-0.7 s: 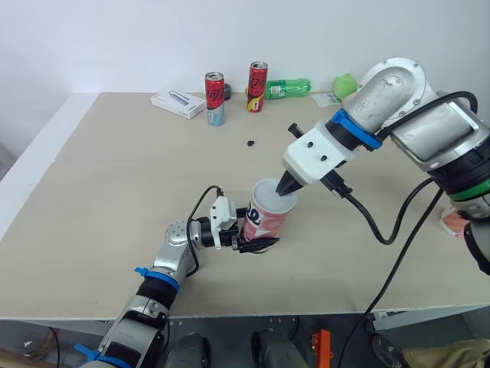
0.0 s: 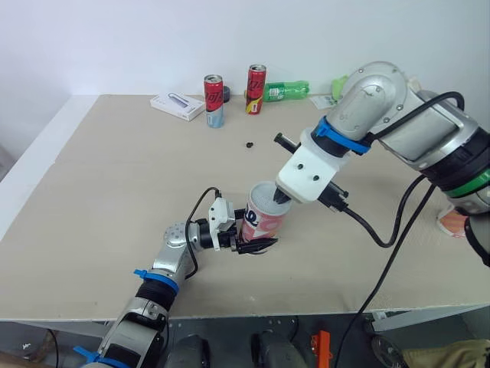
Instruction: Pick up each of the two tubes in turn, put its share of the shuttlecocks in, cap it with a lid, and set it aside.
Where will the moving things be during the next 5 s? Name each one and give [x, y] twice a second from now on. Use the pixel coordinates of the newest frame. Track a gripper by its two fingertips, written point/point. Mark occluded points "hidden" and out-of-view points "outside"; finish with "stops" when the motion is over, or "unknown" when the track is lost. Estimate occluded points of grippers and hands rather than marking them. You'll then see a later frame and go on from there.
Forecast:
pink patterned tube with white lid: [265, 215] [265, 215] [264, 215] [259, 215] [253, 215] [252, 213] [250, 211] [292, 196] [394, 166] [408, 172] [404, 172]
left gripper: [270, 210]/[278, 240] [270, 210]/[278, 240] [270, 210]/[279, 241] [237, 210]/[244, 243] [204, 209]/[209, 245] [198, 211]/[203, 250] [192, 213]/[197, 255] [204, 197]/[212, 237] [219, 183]/[231, 219] [227, 179]/[240, 212] [227, 179]/[240, 212]
right gripper: [274, 200]/[279, 203] [290, 184]/[294, 189] [306, 169]/[309, 174] [299, 191]/[296, 208] [292, 213]/[283, 242] [268, 210]/[261, 239] [244, 208]/[238, 236] [286, 193]/[275, 215] [390, 163]/[367, 174] [405, 170]/[380, 180] [403, 174]/[369, 189]

